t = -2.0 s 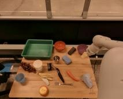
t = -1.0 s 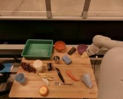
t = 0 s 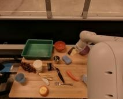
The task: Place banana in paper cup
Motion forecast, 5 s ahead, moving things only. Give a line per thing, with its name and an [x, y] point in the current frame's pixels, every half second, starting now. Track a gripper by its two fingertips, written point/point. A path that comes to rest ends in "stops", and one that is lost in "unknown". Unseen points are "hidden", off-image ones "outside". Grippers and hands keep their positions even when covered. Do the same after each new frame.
half-peeled banana: [45, 78] [45, 78] [45, 78] [45, 78] [45, 78] [45, 78] [45, 78] [45, 78] [45, 79] [46, 76] [47, 71]
robot's right gripper: [70, 55]/[77, 51] [59, 59]/[65, 53] [54, 66]/[60, 58] [53, 66]/[58, 58] [46, 70]/[50, 61] [44, 75]/[48, 66] [43, 78]/[46, 70] [42, 81]/[46, 72] [44, 79]/[45, 76] [45, 75]/[46, 74] [49, 68]/[49, 68]

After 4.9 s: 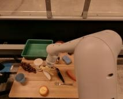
half-peeled banana: [47, 72] [48, 66] [49, 61] [46, 59] [44, 57] [39, 57] [37, 57] [36, 58] [37, 58] [38, 56] [38, 55]
robot's right gripper: [48, 69]/[48, 69] [51, 64]/[51, 63] [51, 60]/[51, 59] [49, 58]/[49, 57] [46, 56]/[46, 56] [41, 56]/[41, 56] [38, 57]/[38, 56] [38, 58]/[38, 57] [39, 58]/[39, 57] [40, 55]/[40, 54] [41, 55]/[41, 55]

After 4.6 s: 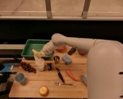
half-peeled banana: [38, 55] [38, 55] [38, 55] [39, 56] [38, 56] [38, 57] [39, 59] [40, 60] [40, 61] [40, 62] [41, 63]
robot's right gripper: [40, 55]/[40, 54] [41, 55]/[41, 55] [41, 55]/[41, 55] [41, 55]/[41, 54] [40, 55]/[40, 55] [40, 57]/[40, 56] [41, 58]/[41, 58] [40, 61]/[41, 59] [40, 64]/[43, 57] [39, 65]/[43, 57] [40, 63]/[44, 54]

